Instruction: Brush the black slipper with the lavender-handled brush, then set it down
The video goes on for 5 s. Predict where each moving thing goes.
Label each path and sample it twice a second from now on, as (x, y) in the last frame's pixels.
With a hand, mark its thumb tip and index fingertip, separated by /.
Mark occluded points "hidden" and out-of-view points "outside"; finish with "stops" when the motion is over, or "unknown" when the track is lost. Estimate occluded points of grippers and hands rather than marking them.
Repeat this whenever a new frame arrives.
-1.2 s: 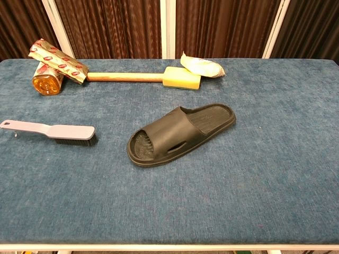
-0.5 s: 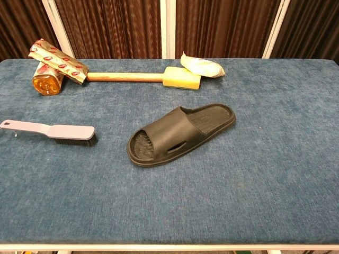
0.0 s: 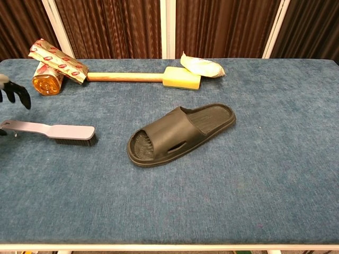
lavender-handled brush: (54, 132) (54, 132) (55, 132) (55, 132) (55, 132) (56, 128) (66, 109) (85, 82) (110, 82) (137, 110) (145, 122)
left hand: (6, 134)/(29, 108) (24, 144)/(37, 123) (28, 151)/(39, 129) (29, 153)/(39, 132) (34, 147)/(37, 133) (35, 138)/(39, 126) (42, 121)/(48, 111) (57, 103)/(65, 90) (81, 102)/(91, 88) (107, 116)/(119, 103) (118, 122)/(130, 108)
right hand: outside outside outside outside outside outside outside outside outside (249, 125)/(206, 85) (229, 132)/(194, 105)

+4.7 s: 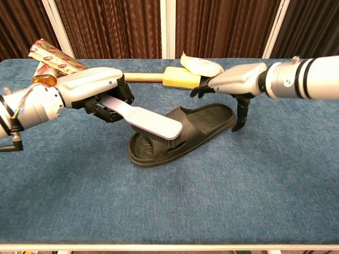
lavender-handled brush: (142, 120) (147, 123) (140, 120) (129, 115) (146, 124) (138, 103) (153, 119) (140, 104) (110, 103) (99, 110) (99, 122)
left hand: (113, 120)/(126, 106) (121, 124)/(132, 110) (117, 122)/(127, 109) (106, 113)/(116, 99) (125, 119)/(134, 105) (114, 104)/(121, 92) (128, 116)/(137, 102) (116, 105)/(122, 93) (86, 102)/(92, 89) (78, 107)/(82, 86) (80, 108)/(81, 66)
right hand: (233, 131)/(191, 96) (226, 133)/(196, 111) (227, 134)/(198, 112) (227, 136)/(198, 112) (227, 136)/(198, 113) (226, 136)/(197, 113) (227, 136)/(198, 114) (228, 136)/(196, 111) (234, 121)/(195, 86) (261, 93)/(225, 51) (307, 80)/(273, 33)

